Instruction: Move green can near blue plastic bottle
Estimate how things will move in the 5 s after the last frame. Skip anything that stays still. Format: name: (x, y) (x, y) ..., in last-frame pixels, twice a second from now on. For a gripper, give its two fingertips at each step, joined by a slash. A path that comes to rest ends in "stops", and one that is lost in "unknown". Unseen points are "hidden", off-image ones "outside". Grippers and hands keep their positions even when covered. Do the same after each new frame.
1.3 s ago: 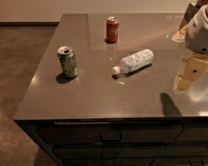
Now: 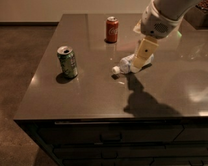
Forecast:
green can: (68, 62) (68, 62) (68, 62) (68, 62) (68, 62) (68, 62) (68, 61) (69, 59) (76, 49) (91, 42) (101, 40)
robot gripper: (135, 70)/(134, 30) (118, 69)/(120, 32) (103, 66)/(108, 35) (91, 71)/(94, 41) (79, 75)/(83, 45) (71, 75)/(73, 45) (66, 71)/(69, 45) (64, 64)/(66, 46) (70, 53)/(72, 37) (84, 45)/(87, 29) (94, 42)/(97, 28)

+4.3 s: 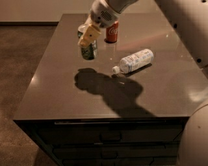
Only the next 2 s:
green can: (88, 42) (98, 40) (104, 43) (109, 47) (114, 52)
robot gripper: (81, 45)/(84, 29) (91, 43)/(94, 28) (98, 45)/(101, 31) (103, 50)/(106, 35) (108, 54)/(111, 40)

